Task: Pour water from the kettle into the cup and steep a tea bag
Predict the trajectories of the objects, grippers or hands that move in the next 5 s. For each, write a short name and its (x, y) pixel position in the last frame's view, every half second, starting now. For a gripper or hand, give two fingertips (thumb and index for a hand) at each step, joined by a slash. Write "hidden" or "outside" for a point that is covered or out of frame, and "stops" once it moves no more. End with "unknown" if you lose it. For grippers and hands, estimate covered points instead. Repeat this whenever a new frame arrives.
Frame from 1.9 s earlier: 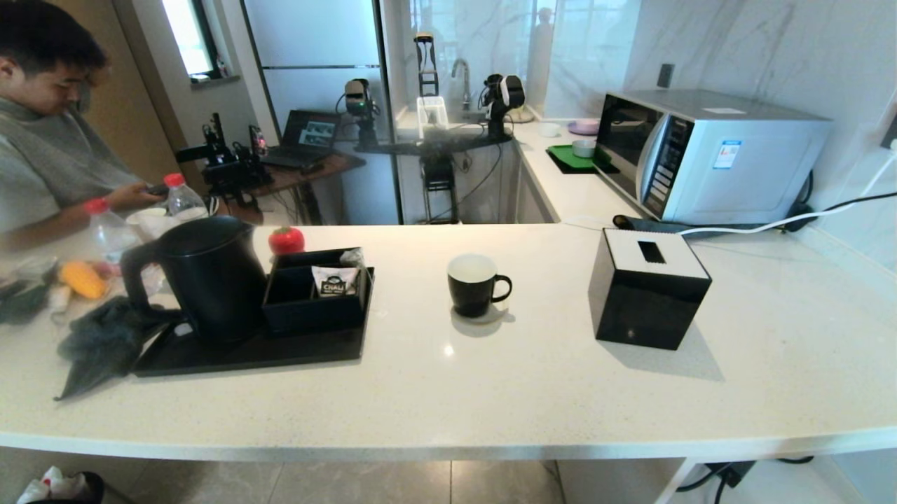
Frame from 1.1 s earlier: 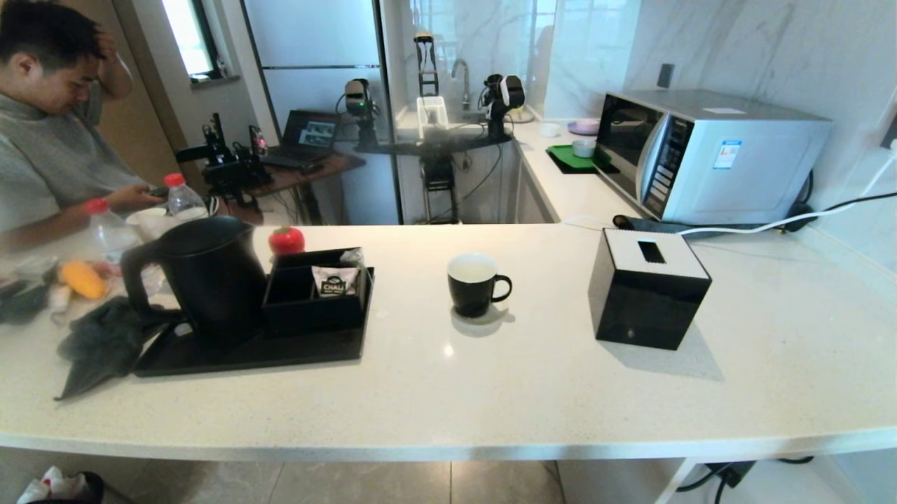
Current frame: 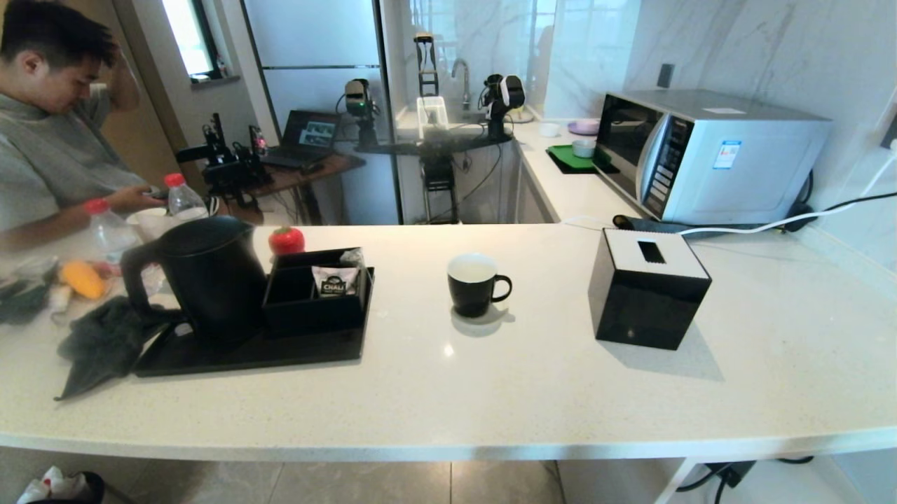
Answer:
human hand on the right: (108, 55)/(104, 35) outside outside outside outside outside outside outside (177, 153)/(186, 154) (155, 124)/(154, 117) (125, 86)/(111, 66)
robot's left gripper: outside outside (24, 322)/(35, 319) (34, 330)/(97, 312) (44, 331)/(121, 310) (58, 315)/(136, 294) (72, 302)/(148, 282) (80, 290)/(155, 272) (84, 280)/(158, 263) (93, 273)/(165, 258) (112, 270)/(181, 258)

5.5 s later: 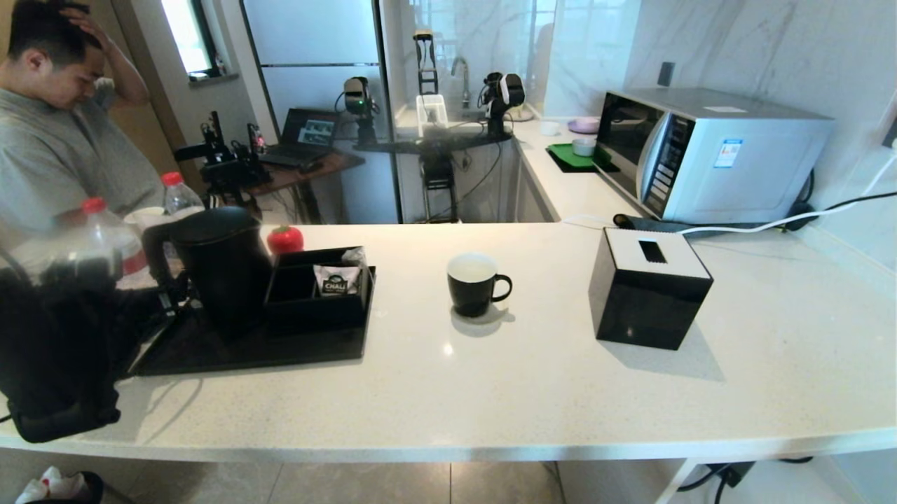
human hand on the right: (94, 45)/(64, 13) (98, 43)/(76, 16) (102, 42)/(88, 20) (105, 41)/(91, 19) (113, 46)/(101, 26) (126, 61)/(120, 48) (117, 57)/(112, 34) (112, 68)/(110, 46) (107, 81)/(109, 62) (103, 94)/(108, 77) (101, 98)/(107, 82)
robot's left gripper: (110, 279)/(179, 267) (83, 274)/(155, 265) (78, 270)/(151, 265) (72, 267)/(146, 262) (52, 253)/(128, 248) (84, 252)/(155, 248) (105, 247)/(172, 245) (108, 242)/(173, 241) (109, 233)/(173, 233) (118, 230)/(181, 233) (123, 222)/(185, 225)

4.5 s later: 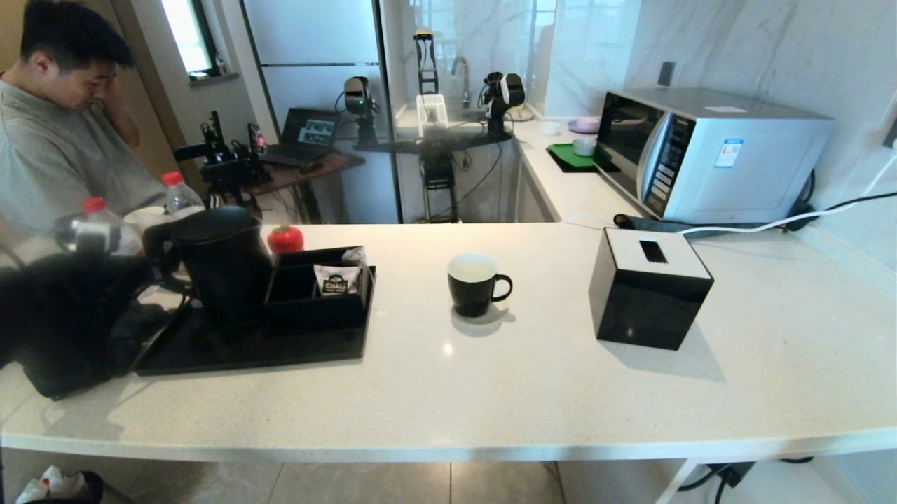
black electric kettle: (219, 269) (223, 266) (223, 266) (223, 266) (223, 266) (220, 267) (213, 268) (201, 269) (190, 265) stops
robot's left gripper: (118, 230)/(181, 233) (124, 221)/(185, 225) (125, 220)/(186, 224) (142, 224)/(183, 227) (157, 226)/(170, 226) (153, 221)/(166, 222) (141, 232)/(154, 232) (123, 224)/(137, 224) (109, 218)/(123, 217) (101, 212)/(116, 211) (88, 203)/(105, 202)

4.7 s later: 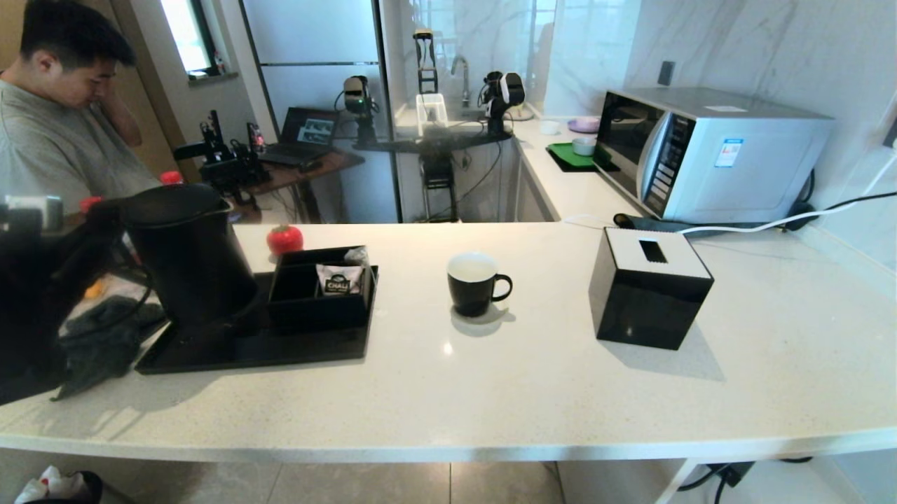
black electric kettle: (184, 258) (188, 260) (193, 262) (258, 267) (332, 273) (382, 274) (380, 274) (384, 267) stops
human hand on the right: (98, 98)/(106, 81) (98, 97)/(107, 79) (98, 95)/(108, 76) (97, 98)/(108, 79) (95, 101)/(108, 83) (91, 108)/(104, 92) (89, 111)/(101, 98) (85, 113)/(94, 101) (83, 114)/(91, 102) (81, 117)/(89, 105) (86, 122)/(91, 101)
robot's left gripper: (98, 208)/(113, 207) (85, 205)/(101, 204) (94, 205)/(111, 205) (147, 201)/(164, 202) (245, 198)/(261, 199) (294, 209)/(311, 210) (295, 216)/(312, 218) (305, 207)/(321, 209) (306, 204)/(322, 207) (314, 202)/(329, 205) (321, 200)/(336, 204)

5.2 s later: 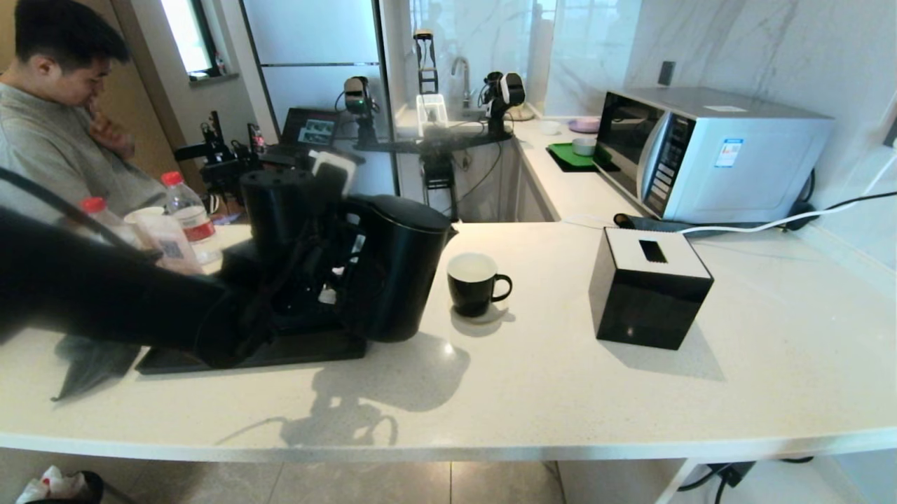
human hand on the right: (90, 125)/(92, 98) (189, 188)/(200, 189) (209, 200)/(221, 207) (209, 200)/(221, 208) (209, 200)/(221, 209) outside outside outside outside outside outside
robot's left gripper: (322, 201)/(337, 205) (327, 205)/(342, 210) (335, 201)/(349, 207) (338, 201)/(352, 207) (340, 198)/(353, 204) (343, 195)/(356, 202) (345, 194)/(357, 201) (345, 192)/(357, 199) (340, 190)/(352, 198) stops

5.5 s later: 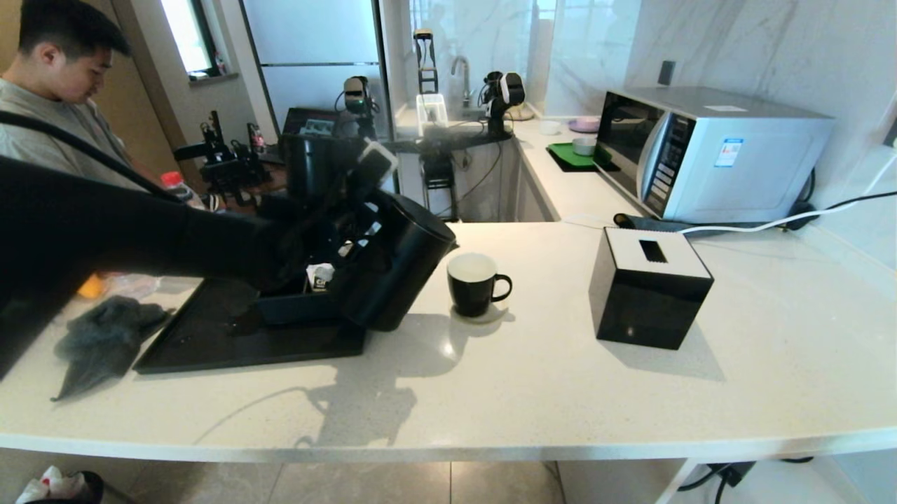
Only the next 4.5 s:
human hand on the right: outside outside outside (151, 122)/(156, 110) (116, 65)/(109, 41) (118, 54)/(108, 29) (121, 42)/(114, 20) (125, 38)/(119, 18) (128, 43)/(121, 23) (130, 47)/(124, 28)
robot's left gripper: (344, 185)/(356, 193) (355, 181)/(366, 190) (349, 179)/(360, 188) (353, 174)/(364, 183) (361, 176)/(371, 185) (365, 176)/(374, 185) stops

